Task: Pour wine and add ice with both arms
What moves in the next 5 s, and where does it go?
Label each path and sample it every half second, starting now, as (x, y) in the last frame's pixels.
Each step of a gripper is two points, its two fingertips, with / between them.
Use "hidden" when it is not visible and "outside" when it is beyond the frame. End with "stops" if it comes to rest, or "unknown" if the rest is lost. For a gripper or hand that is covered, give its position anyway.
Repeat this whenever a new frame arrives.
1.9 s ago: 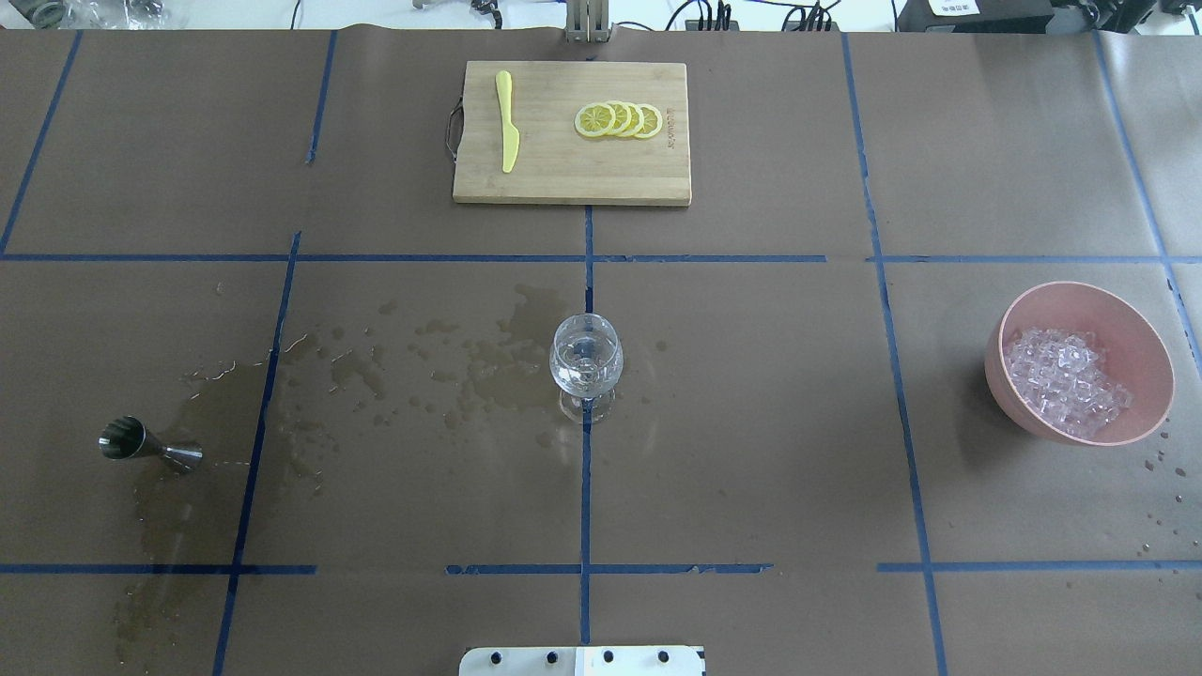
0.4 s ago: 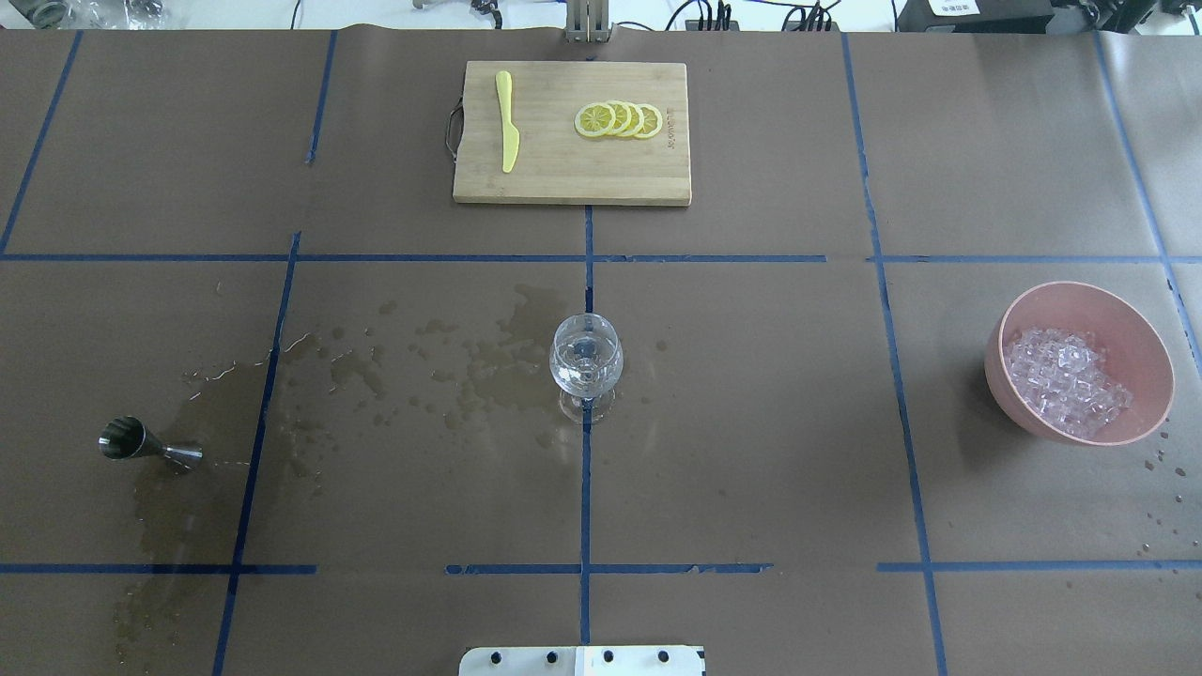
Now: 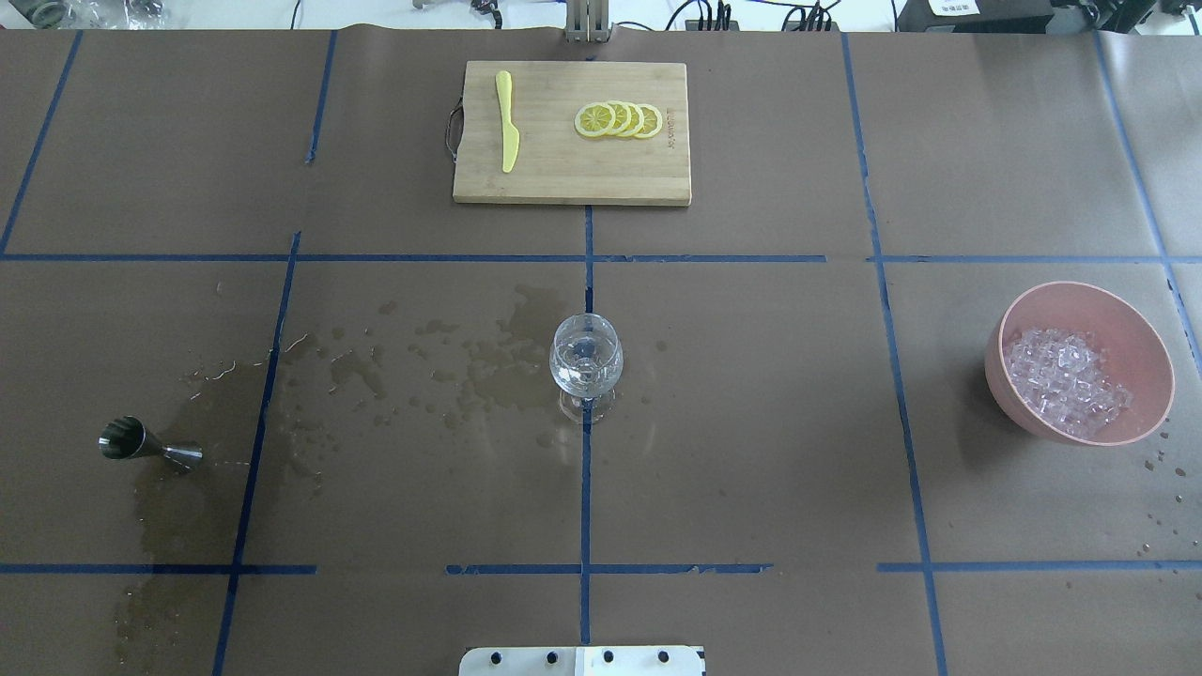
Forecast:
robot's left gripper: outside outside/(31, 315) (44, 348)/(102, 378) (67, 372)/(135, 403) (84, 403)/(153, 432) (88, 431)/(156, 454) (90, 445)/(157, 465) (106, 444)/(174, 463) (124, 443)/(193, 459) (122, 435)/(188, 448) (112, 432)/(178, 444)

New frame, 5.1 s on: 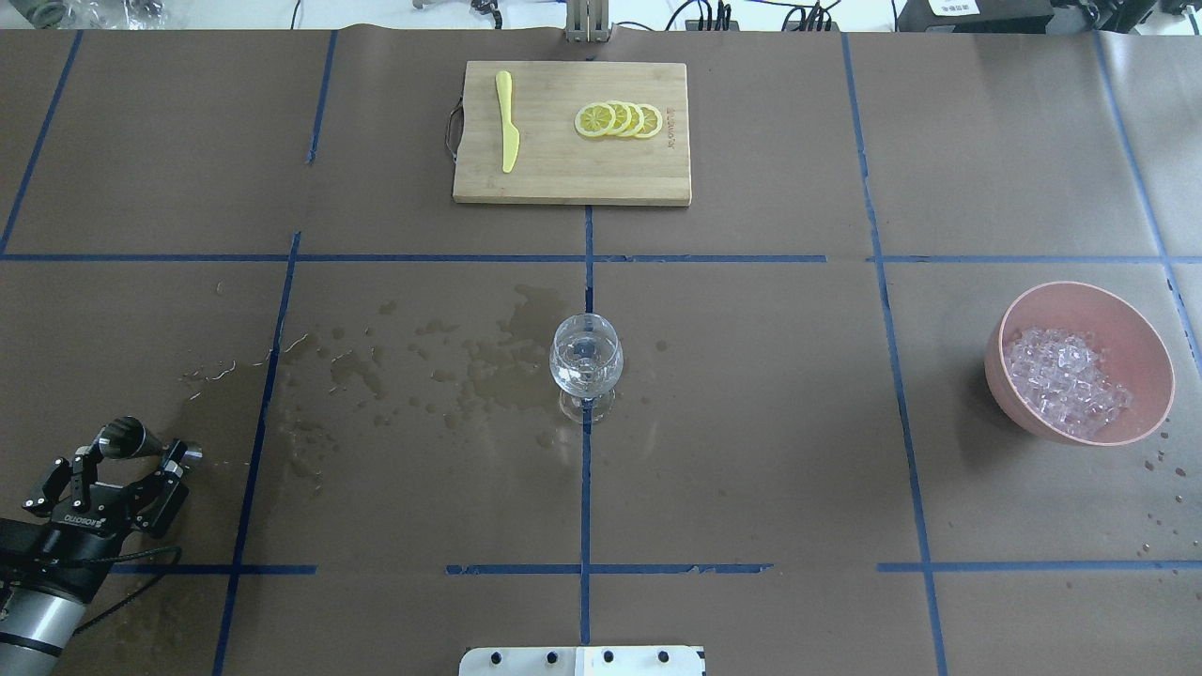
steel double-cone jigger: (147, 445) (147, 445) (147, 445) (147, 445) (147, 445) (147, 445) (147, 445) (147, 444) (148, 440) (152, 435) (203, 398)
robot's left gripper: (114, 432)/(177, 444) (124, 438)/(178, 449) (130, 442)/(180, 453) (141, 447)/(184, 457) (146, 447)/(181, 455) (147, 447)/(182, 455) (149, 447)/(179, 453) (155, 445)/(172, 448) (153, 443)/(169, 447) (161, 431)/(177, 434) (210, 396)/(228, 400)

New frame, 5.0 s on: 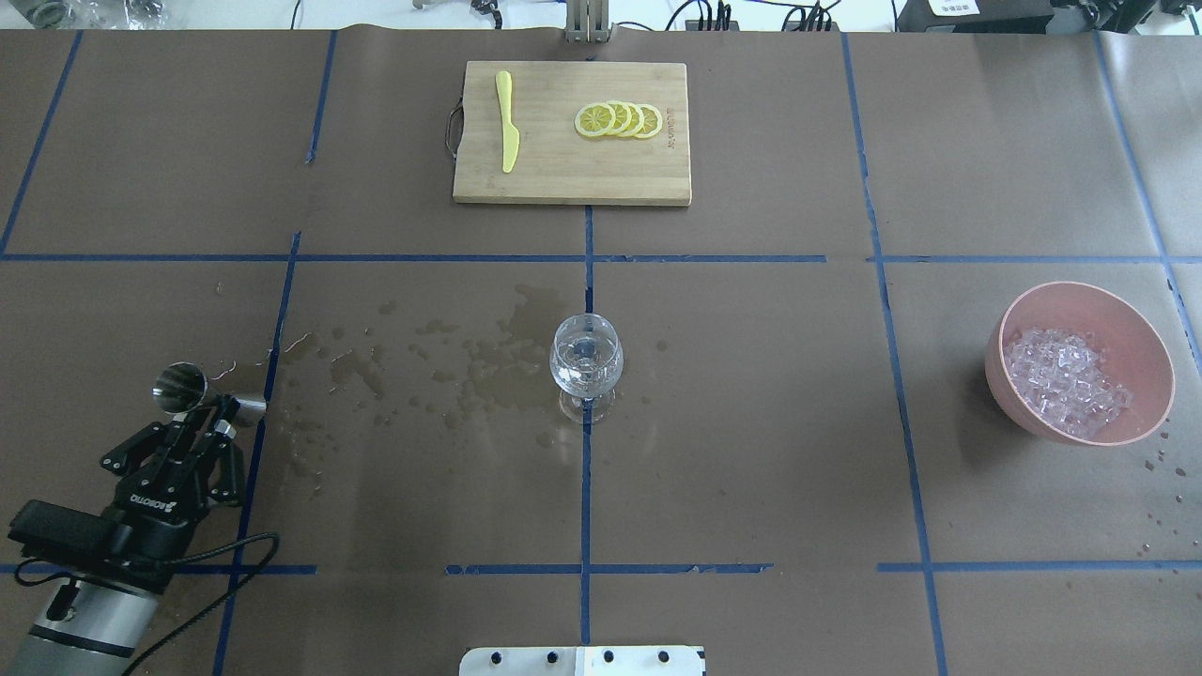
steel double-cone jigger: (203, 398) (317, 373) (378, 343) (466, 317) (501, 316) (521, 306) (528, 291) (530, 283) (532, 278) (508, 274) (418, 275)
robot's left gripper: (210, 396)/(228, 400) (324, 368)/(343, 373) (380, 332)/(400, 339) (441, 314)/(460, 323) (485, 309)/(500, 319) (505, 294)/(516, 305) (519, 278)/(526, 290) (523, 268)/(526, 280) (526, 265)/(525, 277) (524, 263)/(521, 274) (425, 261)/(430, 272)

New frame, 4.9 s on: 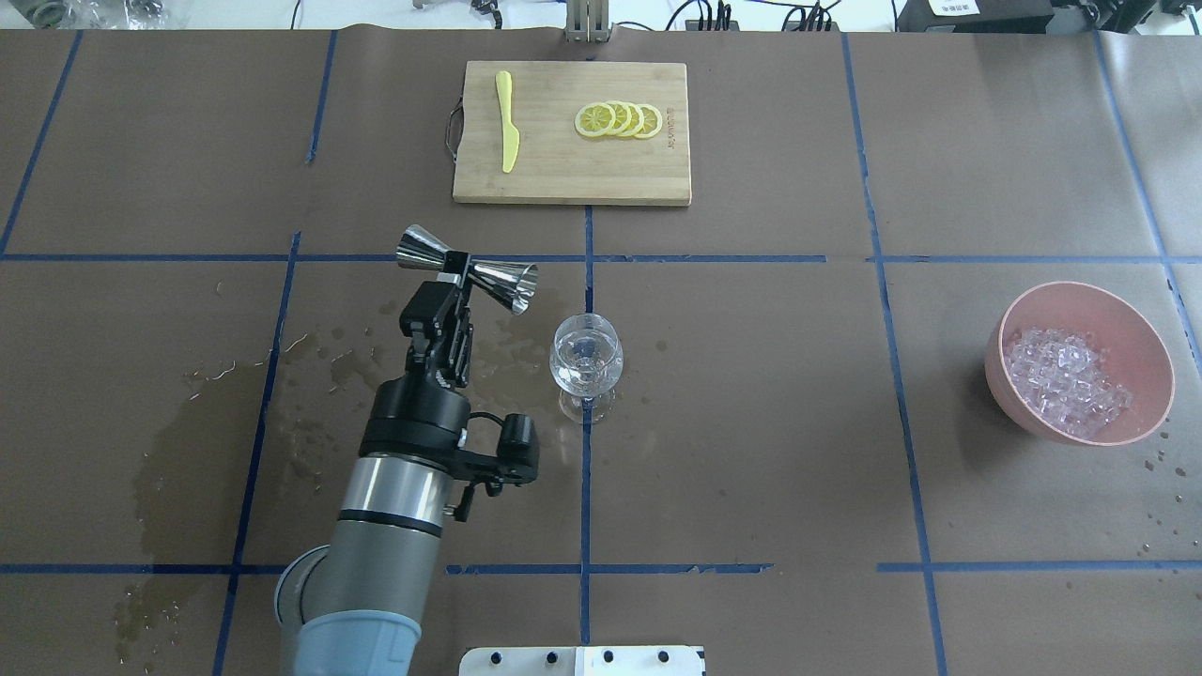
steel double-cone jigger: (470, 269) (289, 292) (123, 307) (55, 327) (99, 399) (117, 435) (107, 448) (78, 451) (72, 453) (71, 459) (71, 463)
robot's left gripper: (466, 256)/(469, 267) (300, 279)/(311, 289) (93, 291)/(110, 300) (50, 330)/(73, 340) (113, 403)/(133, 411) (127, 427)/(144, 434) (126, 447)/(141, 454) (82, 446)/(98, 455) (79, 455)/(94, 464) (82, 461)/(95, 468) (80, 466)/(93, 473)

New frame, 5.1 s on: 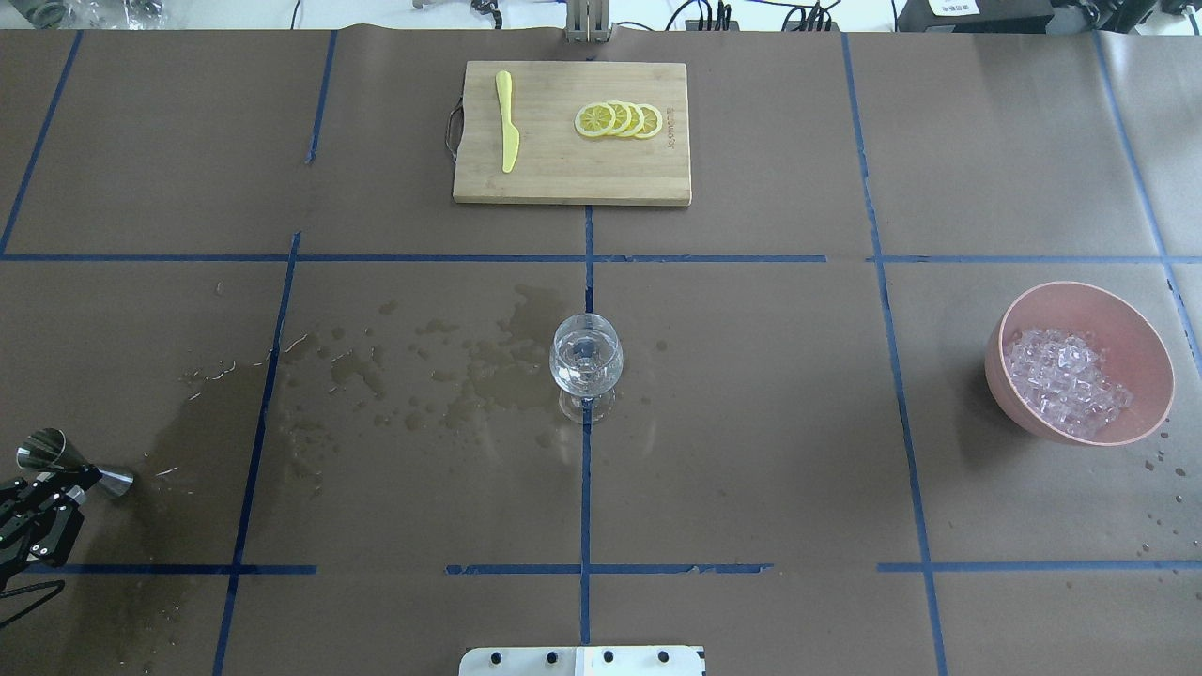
robot's left gripper: (81, 467)/(93, 474) (82, 470)/(96, 478) (56, 468)/(109, 498) (27, 477)/(76, 521) outside outside outside outside outside outside outside
robot's right gripper: outside outside outside outside outside outside outside outside (1185, 257)/outside (1128, 277)/(1194, 276) (1059, 334)/(1128, 336)

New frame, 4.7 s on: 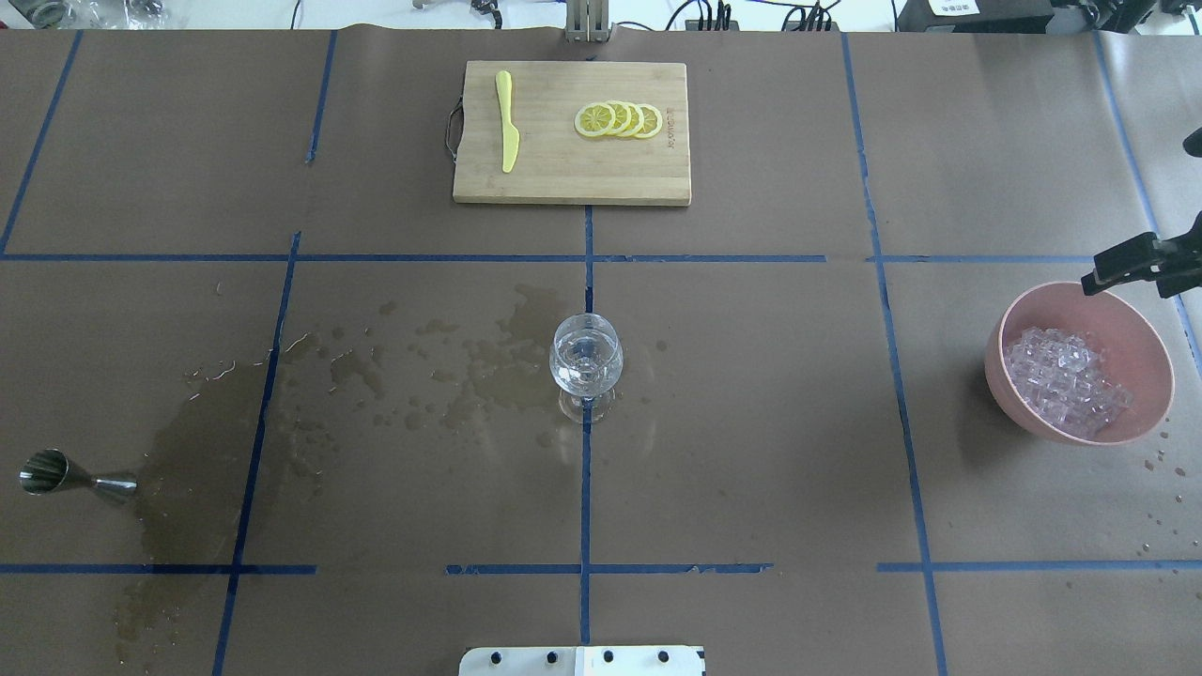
clear ice cube: (1059, 357) (1059, 357) (1059, 357) (1022, 329) (861, 312) (645, 316) (582, 334) (584, 345) stops
robot's right gripper: (1088, 294)/(1157, 296) (1046, 356)/(1116, 359) (1046, 363)/(1090, 367) (1030, 344)/(1049, 345) (857, 285)/(877, 292) (628, 308)/(650, 320) (569, 327)/(592, 339) (560, 317)/(620, 347) (710, 271)/(786, 301) (990, 212)/(1066, 224) outside

